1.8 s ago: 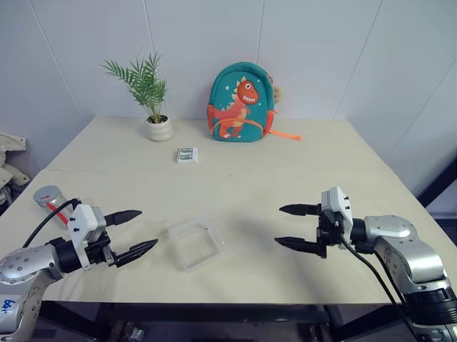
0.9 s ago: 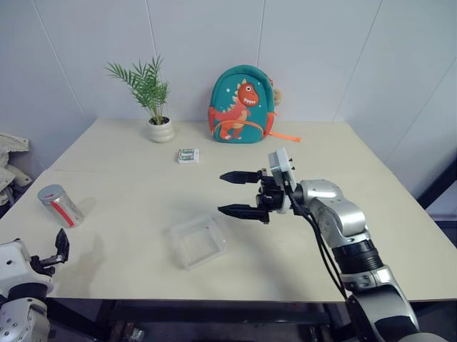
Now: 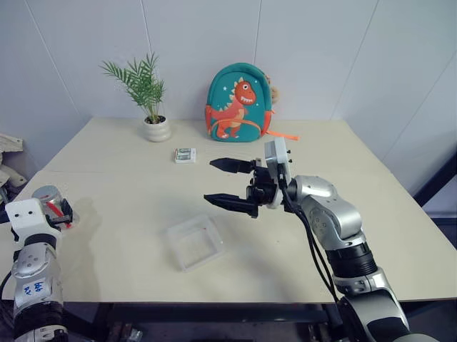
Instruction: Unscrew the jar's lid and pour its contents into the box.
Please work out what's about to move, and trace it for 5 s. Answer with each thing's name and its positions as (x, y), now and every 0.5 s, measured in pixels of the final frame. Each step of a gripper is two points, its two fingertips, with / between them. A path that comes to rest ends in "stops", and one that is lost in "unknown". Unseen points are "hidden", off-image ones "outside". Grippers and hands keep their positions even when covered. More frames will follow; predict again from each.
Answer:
silver jar with red stripe: (56, 209) (56, 209) (63, 185) (147, 197) (203, 205) (211, 206) (212, 206) (214, 213) (218, 217) (223, 219) (226, 219)
round grey lid: (45, 194) (45, 194) (53, 170) (142, 181) (200, 188) (208, 189) (210, 189) (213, 195) (217, 199) (223, 201) (226, 201)
left gripper: (30, 207)/(65, 199) (40, 207)/(69, 200) (46, 185)/(75, 179) (140, 191)/(157, 198) (200, 195)/(210, 211) (208, 197)/(217, 213) (209, 197)/(219, 212) (212, 203)/(222, 218) (216, 206)/(226, 222) (221, 208)/(231, 225) (224, 208)/(234, 225)
right gripper: (209, 163)/(204, 197) (211, 163)/(204, 196) (215, 168)/(207, 199) (207, 172)/(195, 202) (202, 174)/(186, 203) (204, 173)/(186, 200) (206, 177)/(191, 197) (206, 185)/(198, 204) (207, 189)/(205, 210) (208, 185)/(209, 212) (208, 179)/(206, 211)

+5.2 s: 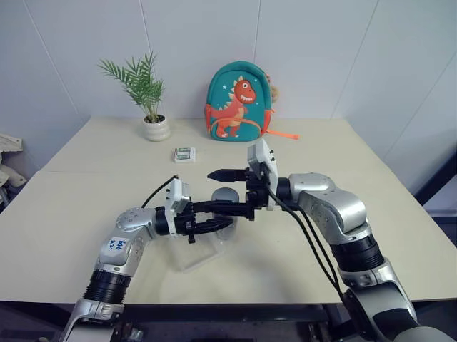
right gripper: (207, 176)/(201, 208) (212, 178)/(205, 209) (223, 179)/(217, 207) (248, 178)/(241, 201) (214, 178)/(212, 209) (213, 178)/(209, 207) (225, 177)/(220, 203) (249, 172)/(244, 195) (242, 173)/(238, 198) (213, 181)/(209, 211) (215, 180)/(212, 210)

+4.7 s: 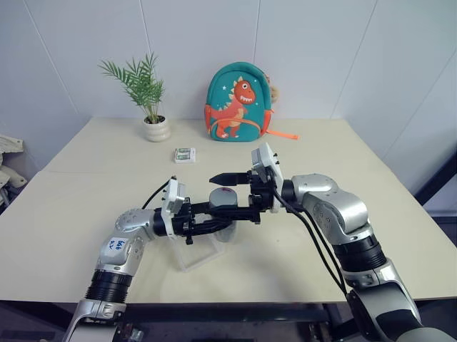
silver jar with red stripe: (224, 216) (223, 215) (223, 214) (224, 216) (225, 216) (225, 216) (224, 216) (222, 215) (219, 205) (217, 196) (198, 197)
round grey lid: (224, 197) (223, 196) (223, 195) (224, 197) (224, 197) (223, 197) (223, 197) (263, 171) (303, 194) (305, 209) (302, 209)
left gripper: (222, 206)/(233, 222) (222, 205)/(232, 221) (222, 205)/(233, 220) (223, 206)/(233, 222) (223, 206)/(233, 222) (223, 206)/(233, 222) (223, 206)/(233, 222) (221, 205)/(231, 221) (217, 196)/(228, 209) (214, 188)/(226, 201) (195, 188)/(207, 201)
right gripper: (208, 180)/(204, 212) (219, 179)/(215, 209) (232, 178)/(228, 204) (243, 177)/(240, 201) (229, 182)/(228, 209) (222, 184)/(221, 207) (215, 186)/(214, 206) (258, 164)/(252, 174) (301, 188)/(291, 194) (308, 201)/(291, 211) (279, 190)/(277, 225)

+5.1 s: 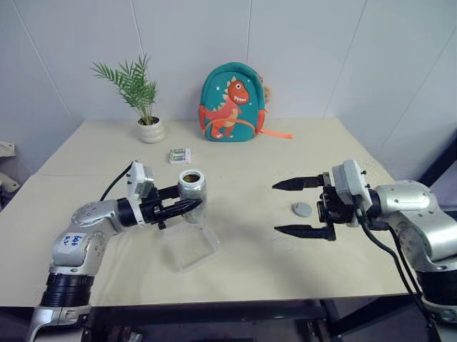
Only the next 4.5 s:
silver jar with red stripe: (193, 197) (169, 193) (161, 182) (179, 171) (159, 161) (115, 164) (118, 191) (119, 208) (117, 217) (116, 219)
small brown nut: hidden hidden hidden (206, 256) (199, 257) (192, 259) stops
small brown nut: hidden hidden hidden (201, 237) (193, 245) (184, 252) stops
left gripper: (190, 188)/(202, 201) (165, 183)/(179, 196) (160, 178)/(172, 180) (181, 172)/(191, 169) (162, 165)/(164, 156) (120, 171)/(109, 155) (108, 191)/(123, 185) (103, 202)/(132, 204) (91, 213)/(123, 222) (77, 220)/(108, 239)
right gripper: (272, 187)/(274, 228) (270, 196)/(272, 236) (262, 200)/(262, 236) (252, 195)/(249, 228) (251, 194)/(246, 224) (256, 197)/(252, 227) (264, 201)/(260, 231) (267, 201)/(264, 232) (268, 200)/(265, 231) (270, 199)/(269, 232)

